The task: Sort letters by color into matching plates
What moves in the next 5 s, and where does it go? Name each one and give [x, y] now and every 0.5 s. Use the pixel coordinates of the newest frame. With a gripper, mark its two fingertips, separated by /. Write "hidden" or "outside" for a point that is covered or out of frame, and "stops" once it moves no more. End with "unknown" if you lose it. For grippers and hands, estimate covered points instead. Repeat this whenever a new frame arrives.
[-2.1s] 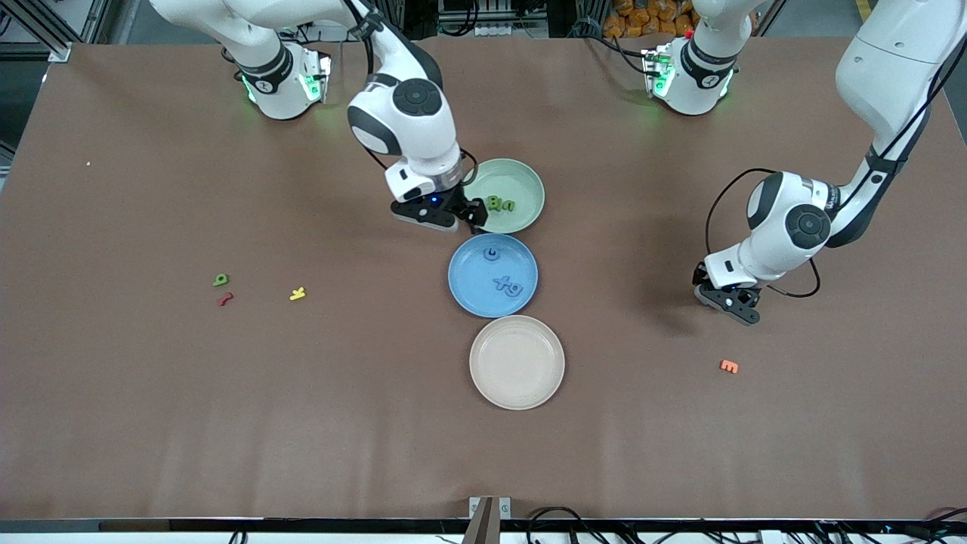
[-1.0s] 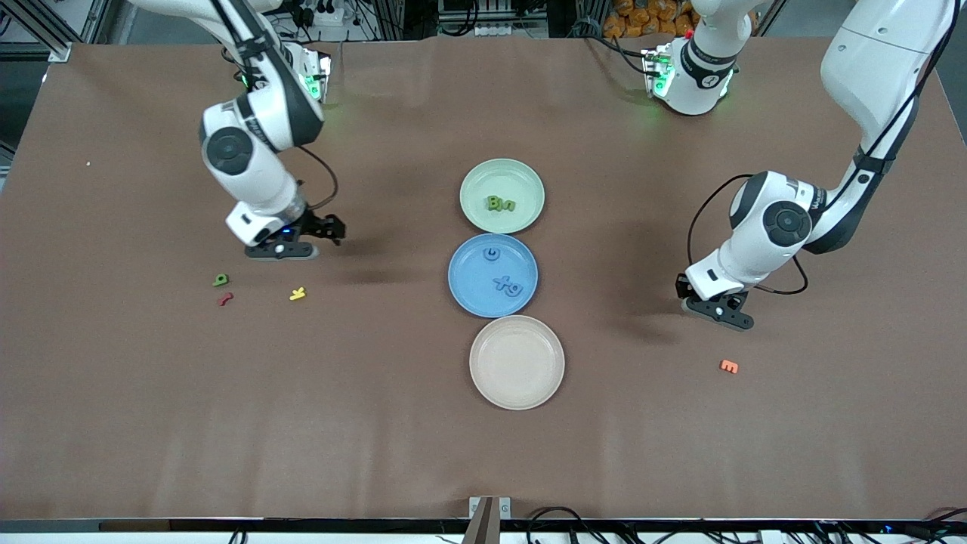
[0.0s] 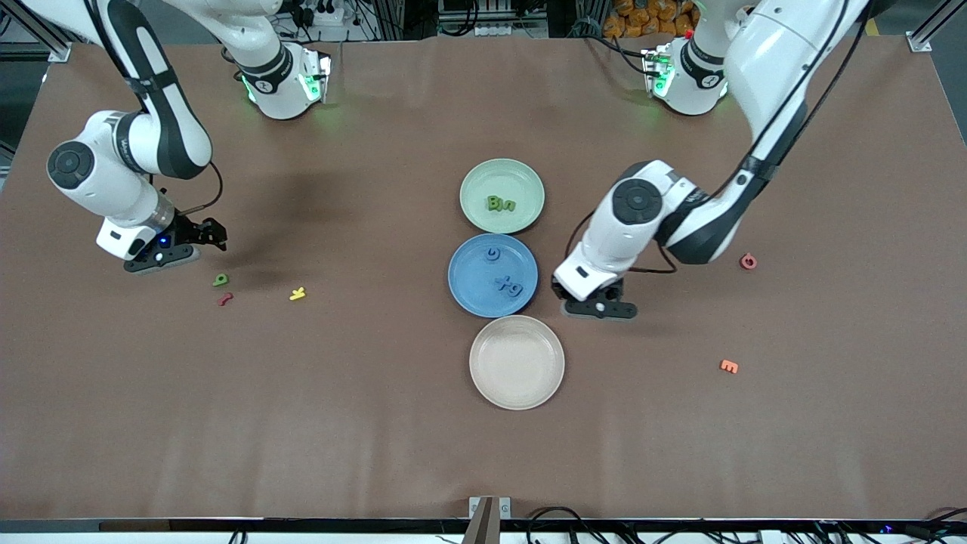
robot's left gripper: [569, 304]/[581, 305] [504, 277]/[516, 278] [494, 253]/[522, 256] [520, 289]/[564, 288] [596, 309]/[648, 306] [678, 303]/[734, 296] [731, 257]/[787, 255] [724, 233]/[779, 231] [780, 252]/[841, 246] [794, 214]/[859, 215] [805, 188]/[872, 191]
robot's right gripper: [188, 257]/[223, 247] [196, 268]/[226, 257] [195, 283]/[223, 271] [201, 286]/[227, 276] [205, 286]/[227, 277] [210, 286]/[224, 281] [211, 288]/[225, 282] [218, 281]/[233, 276] [244, 277]/[259, 273] [293, 269]/[309, 266] [335, 258]/[350, 257]

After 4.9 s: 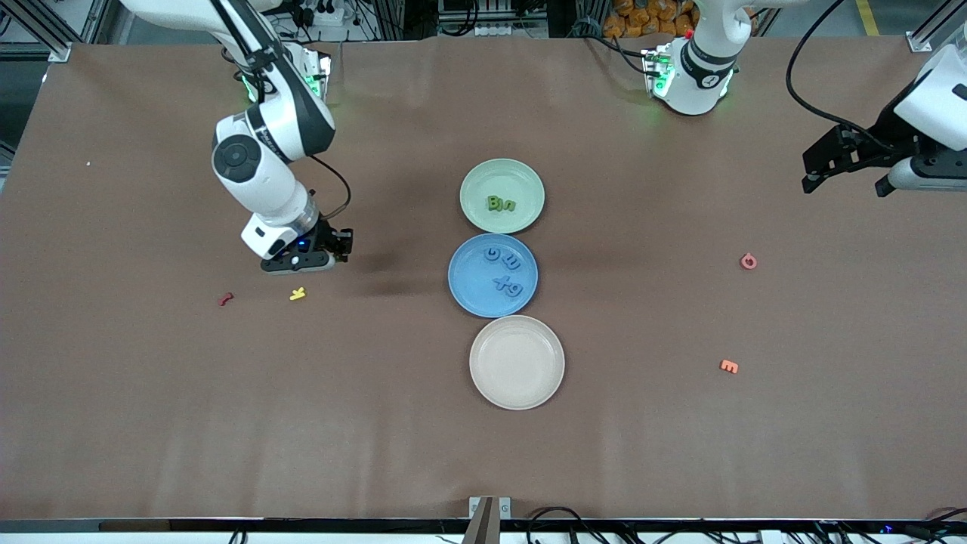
robot's right gripper: [329, 260]/[344, 258] [364, 245]/[379, 244] [402, 227]/[418, 226] [443, 206]/[458, 206] [472, 201]/[487, 202] [483, 200]/[497, 201] [486, 200]/[500, 201] [484, 198]/[504, 200] [481, 200]/[507, 202] [470, 211]/[497, 215] [459, 212]/[487, 216]

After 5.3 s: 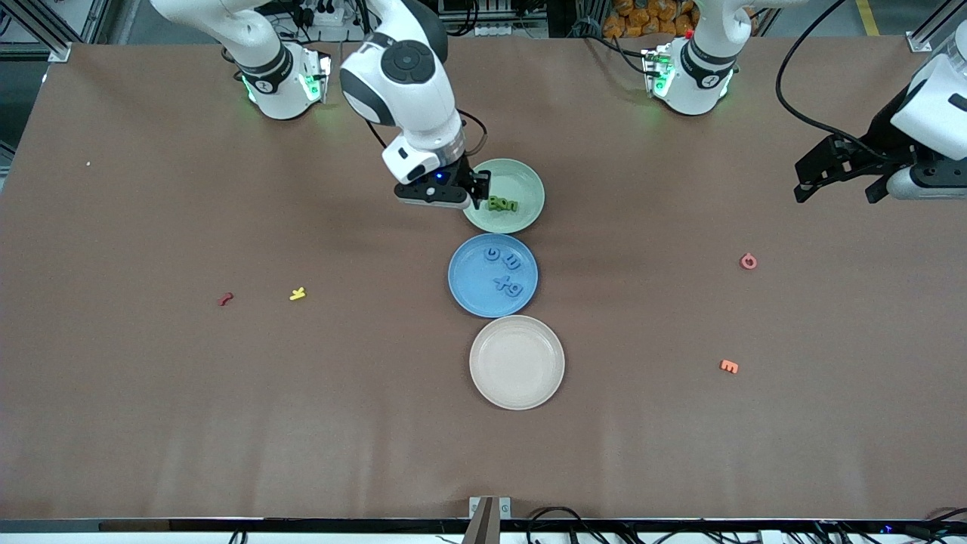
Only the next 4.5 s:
robot's right gripper: [446, 203]/[476, 205] [400, 187]/[433, 188] [328, 175]/[368, 176] [229, 182]/[283, 181] [137, 203]/[192, 201] [84, 206]/[141, 205] [70, 202]/[131, 200] [89, 203]/[151, 199] [104, 202]/[165, 196] [109, 201]/[170, 194]

